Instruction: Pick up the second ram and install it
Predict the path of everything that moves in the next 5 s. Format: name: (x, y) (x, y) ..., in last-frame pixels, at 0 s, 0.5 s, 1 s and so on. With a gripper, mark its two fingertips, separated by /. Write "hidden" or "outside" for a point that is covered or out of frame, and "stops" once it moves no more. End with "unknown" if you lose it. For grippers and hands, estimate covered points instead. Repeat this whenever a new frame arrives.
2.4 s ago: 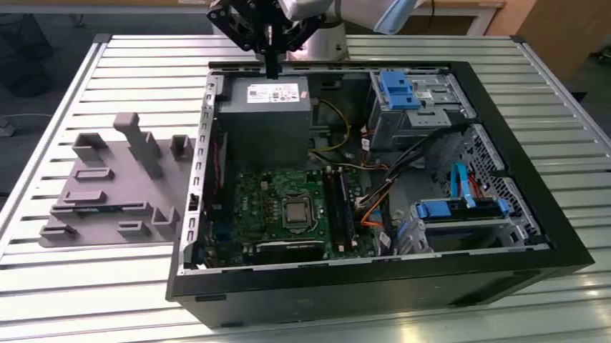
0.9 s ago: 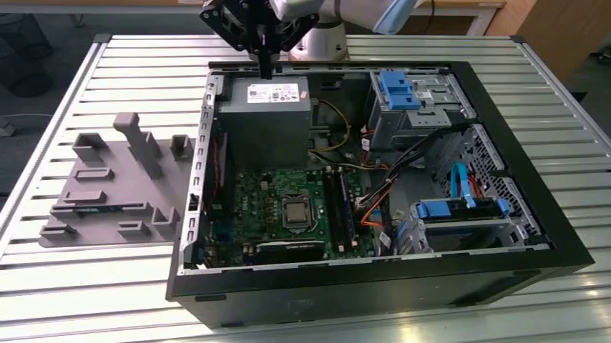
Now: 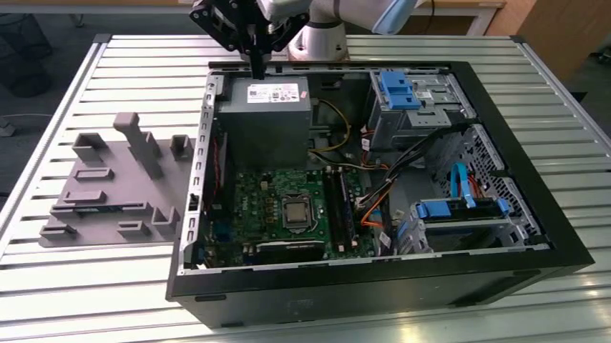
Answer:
gripper: (259, 79)/(259, 79) (256, 79)/(256, 79) (253, 79)/(253, 79) (249, 80)/(249, 80) (246, 80)/(246, 80) (246, 80)/(245, 80) (246, 80)/(245, 80) (243, 80)/(243, 80) (240, 80)/(240, 80) (238, 80)/(237, 80) (235, 80)/(234, 80)

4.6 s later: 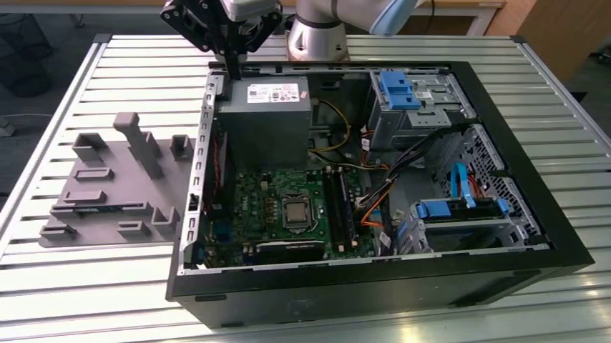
gripper: (237, 80)/(236, 80) (234, 80)/(234, 80) (232, 80)/(231, 80) (229, 80)/(229, 80) (226, 80)/(226, 80) (223, 80)/(223, 80) (223, 80)/(223, 80) (223, 80)/(222, 80) (218, 80)/(218, 80) (212, 81)/(211, 81) (204, 82)/(204, 82)

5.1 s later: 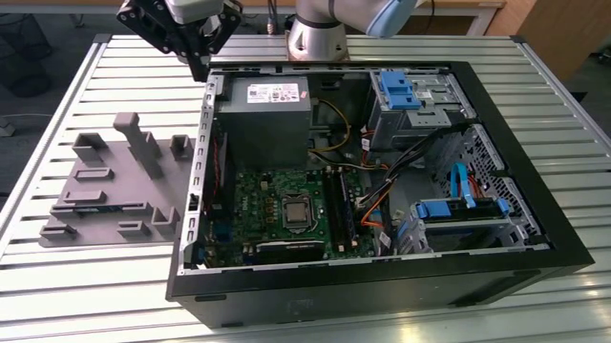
gripper: (203, 82)/(202, 82) (196, 85)/(196, 85) (192, 87)/(192, 87) (192, 87)/(192, 87) (191, 88)/(191, 88) (187, 88)/(187, 88) (183, 88)/(182, 88) (178, 88)/(178, 88) (174, 88)/(174, 88) stops

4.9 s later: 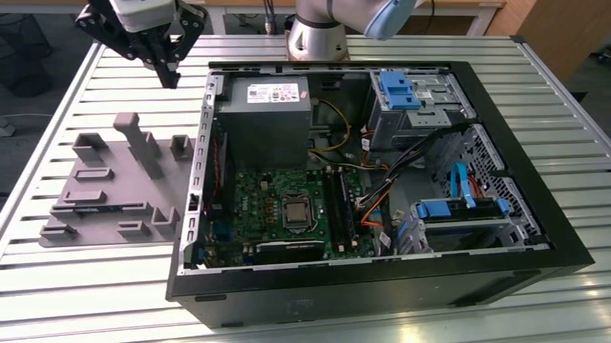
gripper: (174, 88)/(173, 88) (171, 88)/(171, 88) (167, 88)/(167, 88) (164, 88)/(163, 88) (160, 88)/(160, 88) (157, 88)/(156, 88) (153, 88)/(153, 88) (150, 89)/(149, 89) (146, 89)/(146, 89) (143, 89)/(142, 89) (140, 89)/(139, 89)

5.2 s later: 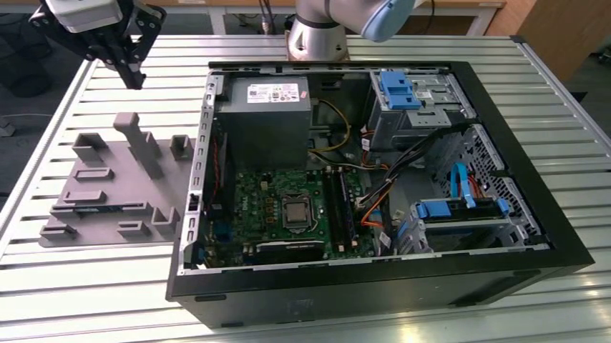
gripper: (139, 89)/(138, 89) (138, 89)/(137, 89) (135, 89)/(135, 89) (127, 90)/(127, 90) (118, 93)/(118, 93) (109, 98)/(108, 98) (99, 105)/(98, 105) (96, 106)/(95, 106) (94, 109)/(93, 109) (80, 115)/(79, 115) (60, 117)/(59, 117)

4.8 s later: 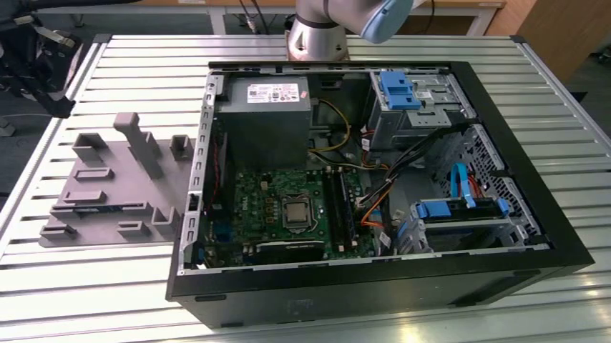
gripper: (68, 117)/(67, 117) (50, 118)/(50, 118) (43, 119)/(42, 119) stops

